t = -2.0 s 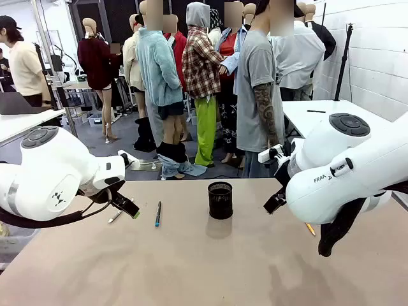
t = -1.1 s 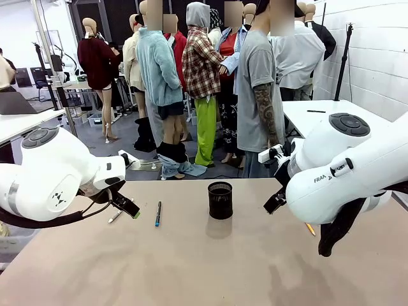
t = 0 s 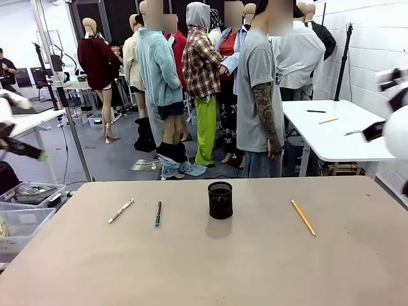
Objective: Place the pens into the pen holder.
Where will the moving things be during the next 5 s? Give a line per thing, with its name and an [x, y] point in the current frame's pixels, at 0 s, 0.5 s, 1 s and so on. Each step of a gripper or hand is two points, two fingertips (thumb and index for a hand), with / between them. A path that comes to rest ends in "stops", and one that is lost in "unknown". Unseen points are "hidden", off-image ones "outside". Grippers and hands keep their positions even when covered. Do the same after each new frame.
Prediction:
yellow pencil: [303, 217] [303, 217] [303, 217] [303, 217] [303, 217] [303, 217] [303, 217] [304, 217] [303, 216] [301, 211] [298, 206]
silver-white pen: [352, 133] [352, 133] [352, 133] hidden hidden hidden [320, 97] [314, 91] stops
hand on the left: [280, 155]/[277, 159] [306, 120]/[304, 126] [342, 129]/[349, 131] [346, 130]/[353, 131] [344, 128]/[349, 129] [329, 109]/[331, 114] [316, 96]/[317, 102] [309, 92]/[311, 97] stops
hand on the right: outside outside outside outside outside outside [298, 102]/[295, 107] [304, 93]/[305, 100] [306, 95]/[305, 102] [308, 100]/[309, 104] [310, 105]/[314, 106]
robot's left gripper: [38, 159]/[11, 150] outside stops
robot's right gripper: outside/[374, 138] outside outside/[398, 148] [352, 185]/[323, 195] [330, 194]/[304, 203] [328, 197]/[303, 206] [318, 209]/[294, 214] [316, 212]/[292, 216] [311, 214]/[297, 217] [306, 216]/[303, 216] [304, 217]/[302, 218]

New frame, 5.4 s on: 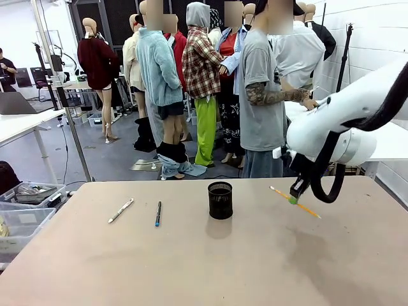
yellow pencil: [295, 202] [264, 163] [231, 157] [218, 165] [217, 165] [215, 160] [214, 161] [213, 172] [213, 188] [213, 194] [213, 194]
yellow pencil: hidden hidden hidden [328, 121] [328, 121] [328, 121] [328, 121] [330, 121] hidden [305, 90] [306, 91]
hand on the left: [307, 91]/[309, 96] [304, 92]/[307, 97] [302, 91]/[305, 96] [301, 90]/[304, 95] [304, 93]/[307, 98] [316, 110]/[321, 111] [324, 120]/[330, 119] [325, 118]/[330, 117] [313, 100]/[317, 103] [308, 89]/[311, 94] [306, 89]/[309, 94]
hand on the right: [311, 108]/[317, 107] [303, 94]/[306, 99] [298, 89]/[302, 94] [299, 89]/[303, 94] [299, 89]/[303, 94] [294, 89]/[299, 94] [291, 89]/[296, 94] outside [299, 90]/[303, 94] [304, 91]/[303, 100] [304, 91]/[305, 99]
robot's right gripper: [295, 204]/[294, 205] [267, 164]/[266, 165] [231, 154]/[230, 155] [216, 165]/[216, 166] [218, 163]/[218, 165] [215, 149]/[214, 150] [213, 164]/[213, 165] [214, 170]/[214, 171] [220, 167]/[218, 174] [271, 155]/[263, 165] [355, 178]/[338, 188]

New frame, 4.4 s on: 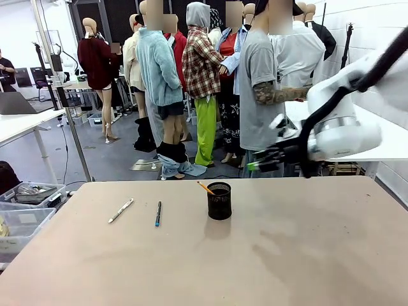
silver-white pen: hidden hidden [309, 90] [307, 92] [301, 94] [267, 97] [246, 105] [238, 108] [233, 110] [211, 112] [195, 113]
yellow pencil: [305, 90] [306, 91] [305, 92] [304, 94] [300, 95] [268, 100] [247, 107] [240, 109] [234, 111] [211, 111] [195, 111]
black pen with red end: hidden hidden [302, 93] [300, 95] [296, 96] [267, 101] [247, 108] [240, 110] [234, 111] [212, 112] [195, 114]
hand on the left: [308, 89]/[311, 94] [306, 89]/[309, 94] [304, 89]/[307, 95] [301, 90]/[304, 96] [295, 92]/[299, 97] [268, 96]/[275, 105] [249, 103]/[255, 111] [242, 105]/[247, 113] [237, 106]/[241, 114] [216, 109]/[219, 118] [201, 112]/[203, 121]
hand on the right: [304, 91]/[303, 100] [304, 91]/[304, 99] [303, 91]/[304, 98] [299, 91]/[301, 100] [295, 91]/[296, 101] [265, 94]/[264, 106] [252, 103]/[247, 113] [247, 116]/[242, 123] [244, 129]/[238, 135] [222, 127]/[219, 135] [205, 126]/[203, 134]
robot's left gripper: outside outside outside outside [65, 169]/[41, 159] [101, 186]/[80, 178] [101, 183]/[80, 175] [121, 196]/[104, 189] [130, 205]/[114, 199] [128, 213]/[112, 207] [126, 217]/[113, 211]
robot's right gripper: [254, 158]/[248, 167] [339, 168]/[324, 178] outside/[406, 198] outside outside stops

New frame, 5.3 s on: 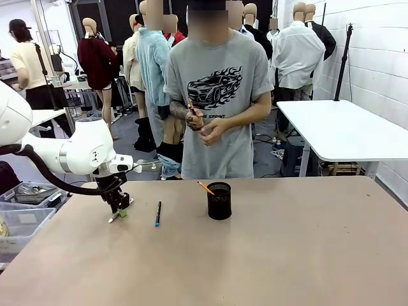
white pen: [121, 210] [124, 200] [127, 190] [124, 173] [115, 151] [85, 125] [35, 106] [98, 124] [167, 141] [167, 139] [196, 152]
silver-white pen: [194, 114] [193, 119] [193, 123] [198, 135] [206, 150] [214, 171] [218, 197] stops
yellow pencil: [194, 113] [193, 117] [192, 122] [197, 133] [205, 150] [212, 169] [218, 191] [220, 196] stops
black pen with red end: [195, 115] [195, 120] [195, 125] [199, 137] [206, 154] [214, 174] [219, 197] [219, 201] stops
hand on the left: [200, 113]/[201, 122] [199, 118]/[204, 125] [199, 122]/[206, 129] [203, 136]/[210, 142] [212, 154]/[216, 161] [220, 171]/[221, 179] [216, 162]/[211, 168] [199, 152]/[193, 153] [186, 177]/[182, 183] stops
hand on the right: [202, 129]/[201, 137] [209, 133]/[206, 139] [215, 136]/[211, 140] [226, 138]/[221, 141] [241, 140]/[234, 141] [251, 141]/[243, 142] [247, 142]/[239, 143] [249, 154]/[246, 157] [262, 176]/[267, 182] [257, 176]/[260, 181] [257, 176]/[262, 181]
robot's left gripper: [124, 216]/[116, 212] [123, 214]/[121, 213] [126, 200]/[124, 199] [147, 182]/[146, 182] [155, 173]/[155, 173] [84, 124]/[84, 123] [31, 115]/[30, 115] [110, 126]/[110, 125] [168, 147]/[168, 146] [169, 146]/[169, 145] [201, 160]/[202, 159]

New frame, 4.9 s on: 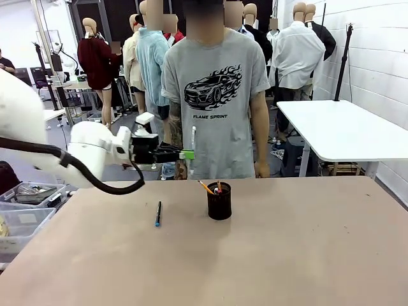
white pen: [193, 150] [210, 157] [216, 168] [222, 181] [222, 195] stops
hand on the left: [186, 177]/[182, 183] [187, 177]/[184, 183] [194, 177]/[190, 182] [200, 176]/[195, 182] stops
hand on the right: [256, 176]/[261, 181] [259, 176]/[264, 181] [264, 177]/[269, 182] stops
robot's left gripper: [196, 157]/[196, 156] [211, 164]/[212, 163] [218, 173]/[219, 172] [223, 178]/[224, 177] [218, 175]/[221, 170] [191, 156]/[192, 146] [155, 150]/[147, 141] [151, 168]/[136, 162] [155, 192]/[138, 185] [166, 206]/[148, 200] [168, 218]/[150, 213]

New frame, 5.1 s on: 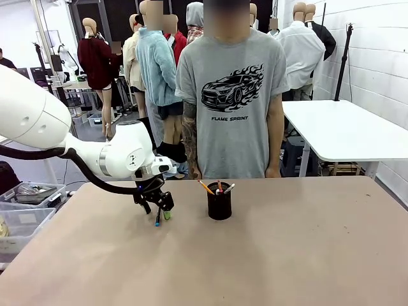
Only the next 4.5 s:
black pen with blue end: [158, 214] [159, 213] [159, 213] [167, 196] [180, 163] [194, 158] [208, 159] [216, 168] [218, 182] [221, 195]
robot's left gripper: [168, 218]/[150, 214] [166, 217]/[155, 214] [159, 217]/[157, 216] [166, 207]/[164, 206] [179, 164]/[178, 164] [191, 158]/[191, 157] [210, 161]/[211, 159] [219, 172]/[219, 171] [219, 175]/[219, 174] [220, 180]/[221, 176]

